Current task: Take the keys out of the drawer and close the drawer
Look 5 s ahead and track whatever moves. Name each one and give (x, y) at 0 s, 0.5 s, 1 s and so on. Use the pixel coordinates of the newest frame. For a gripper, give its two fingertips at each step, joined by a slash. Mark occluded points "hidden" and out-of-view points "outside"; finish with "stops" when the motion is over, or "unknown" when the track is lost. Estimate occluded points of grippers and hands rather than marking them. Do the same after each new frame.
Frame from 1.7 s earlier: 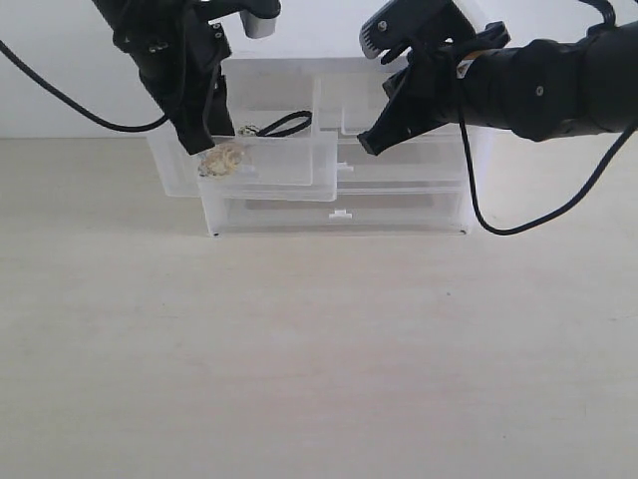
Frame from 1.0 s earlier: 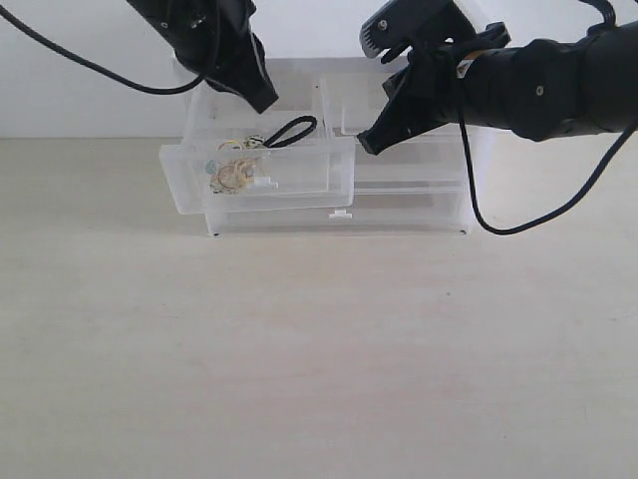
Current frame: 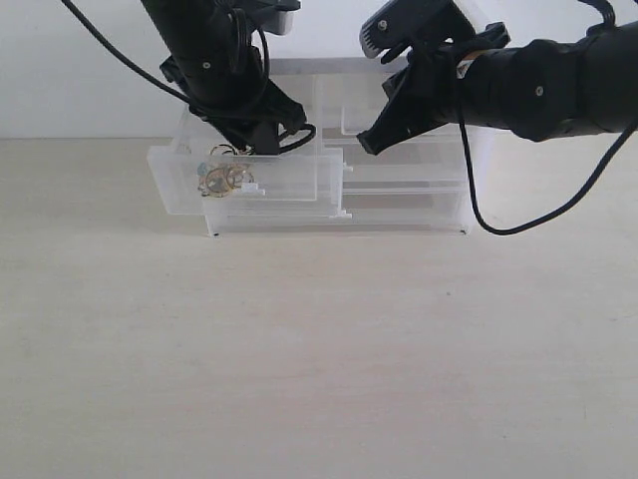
gold keychain with black loop: (246, 164) (241, 161) (236, 159) (232, 160) (228, 161) (225, 162) (224, 161) (223, 160) (221, 149) (218, 134) (206, 127)
small clear plastic drawer: (250, 155) (250, 155) (248, 155) (244, 155) (240, 155) stops
robot's left gripper: (248, 147)/(273, 159) (253, 140)/(259, 143) (250, 99)/(253, 100) (235, 112)/(283, 124) (234, 146)/(281, 156) (227, 142)/(270, 155) (230, 139)/(270, 155) (236, 144)/(242, 147) (223, 128)/(229, 131) (233, 103)/(239, 106) (205, 29)/(212, 32)

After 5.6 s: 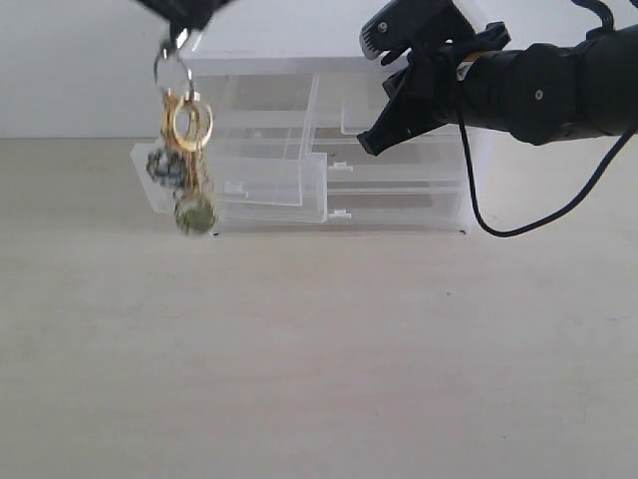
gold keychain with black loop: (184, 125) (204, 277) (235, 339) (253, 376) stops
small clear plastic drawer: (237, 156) (237, 156) (237, 156) (237, 156) (237, 156) (240, 155) (246, 149) (254, 132) (256, 116) (261, 106) (262, 106)
robot's left gripper: (197, 15)/(206, 17) (215, 211)/(221, 214) (202, 226)/(253, 256) (226, 202)/(229, 204) (213, 184)/(217, 185) (199, 204)/(203, 204) (249, 178)/(253, 179) (265, 148)/(269, 149) (255, 115)/(259, 116) (298, 126)/(301, 127) (280, 128)/(283, 129)

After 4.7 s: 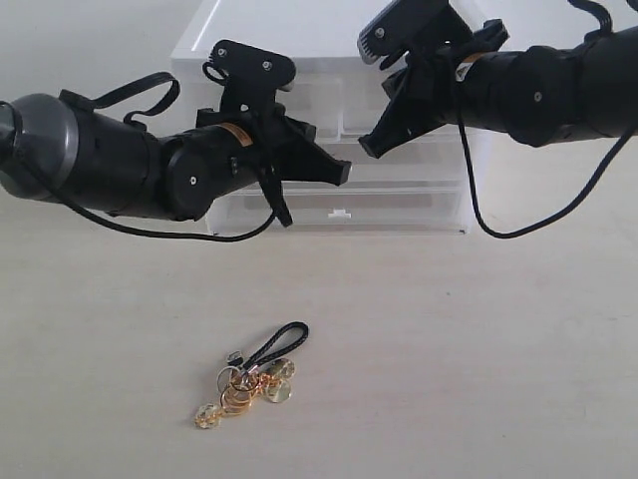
robot's left gripper: (299, 132)/(302, 134) (264, 123)/(267, 124) (274, 142)/(278, 142) (259, 114)/(262, 114) (274, 92)/(277, 93) (284, 116)/(287, 116) (234, 129)/(237, 129) (159, 184)/(164, 185) (53, 214)/(58, 215) (43, 207)/(48, 208) (43, 207)/(48, 208)
robot's right gripper: (397, 87)/(397, 87) (397, 87)/(397, 87) (397, 87)/(397, 87) (397, 87)/(397, 87) (397, 87)/(397, 87) (396, 86)/(396, 86) (397, 86)/(397, 86) (397, 86)/(397, 86) outside (555, 54)/(555, 54) (611, 52)/(611, 52)

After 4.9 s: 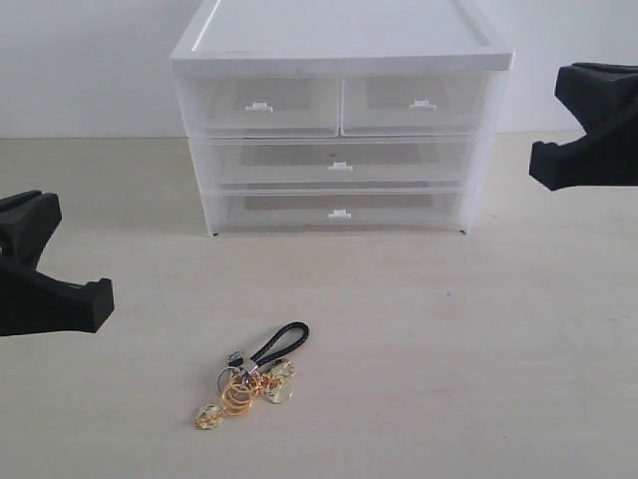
robot's left gripper: (43, 207)/(48, 208) (43, 207)/(48, 208) (43, 207)/(48, 208) (43, 208)/(49, 208) (43, 208)/(49, 208) (36, 203)/(42, 204) outside outside outside outside outside
robot's right gripper: (570, 75)/(571, 75) outside outside outside stops

